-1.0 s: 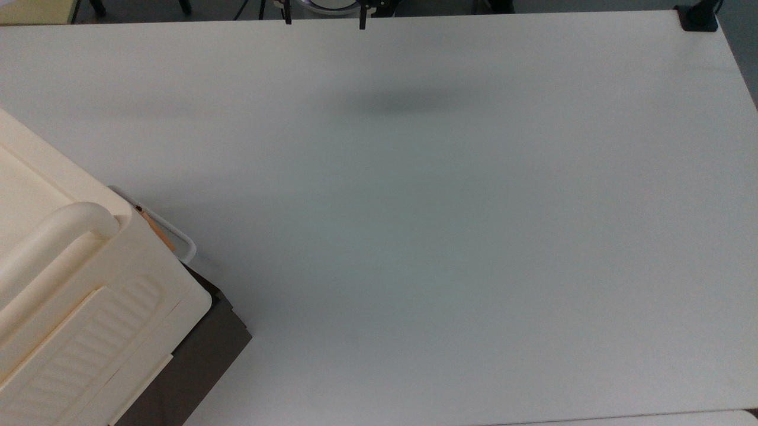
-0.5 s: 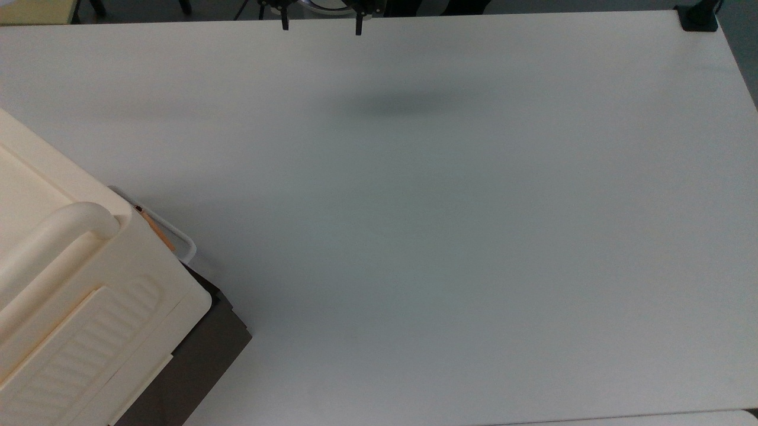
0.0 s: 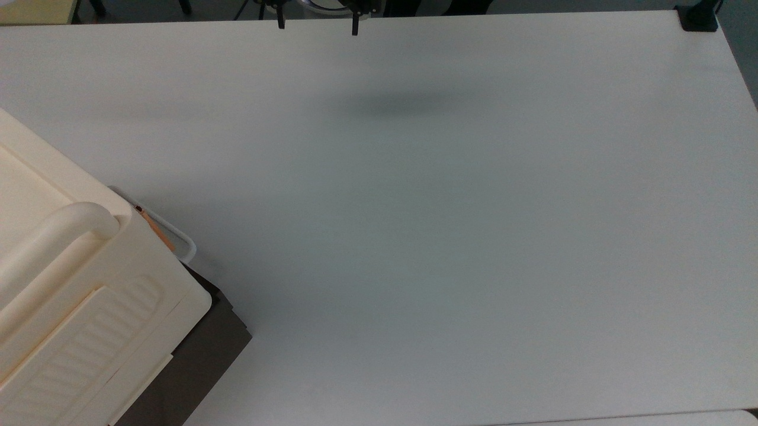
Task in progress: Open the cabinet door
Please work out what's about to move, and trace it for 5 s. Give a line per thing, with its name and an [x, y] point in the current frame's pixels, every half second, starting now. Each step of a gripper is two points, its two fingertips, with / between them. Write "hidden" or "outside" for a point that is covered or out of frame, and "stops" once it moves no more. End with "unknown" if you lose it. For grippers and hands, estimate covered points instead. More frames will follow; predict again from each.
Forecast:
gripper: [289, 25]/[356, 31] [259, 51]/[326, 76] [191, 109]/[255, 149] [117, 140]/[179, 180] [132, 188]/[194, 224] [125, 200]/[184, 233] [128, 211]/[172, 237] [128, 222]/[152, 237] [138, 228]/[148, 234] [147, 220]/[157, 227] [189, 172]/[210, 188]

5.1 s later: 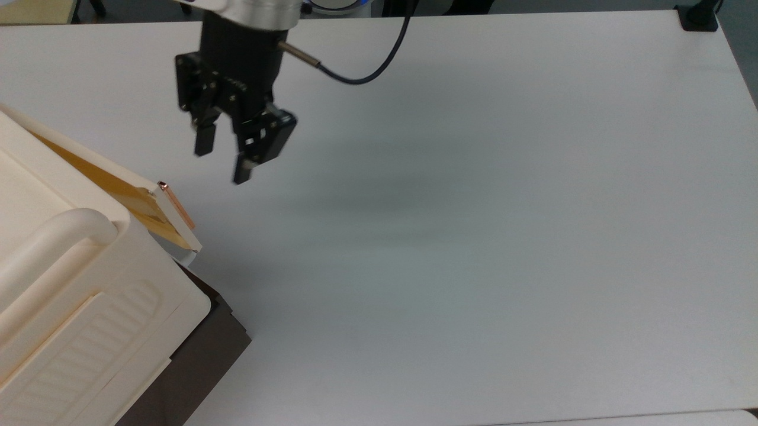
cream cabinet door with copper handle: [102, 174] [103, 173] [103, 173] [103, 173] [103, 173] [103, 172] [107, 164] [116, 133] [111, 93] [86, 65] [62, 53]
gripper: [205, 157]/[236, 181] [236, 93]/[296, 127] [200, 120]/[271, 147] [138, 150]/[217, 176] [86, 171]/[163, 201] [88, 177]/[170, 208] [105, 158]/[186, 190] [133, 121]/[218, 145] [162, 81]/[245, 95] [164, 29]/[243, 45] [168, 5]/[240, 23]

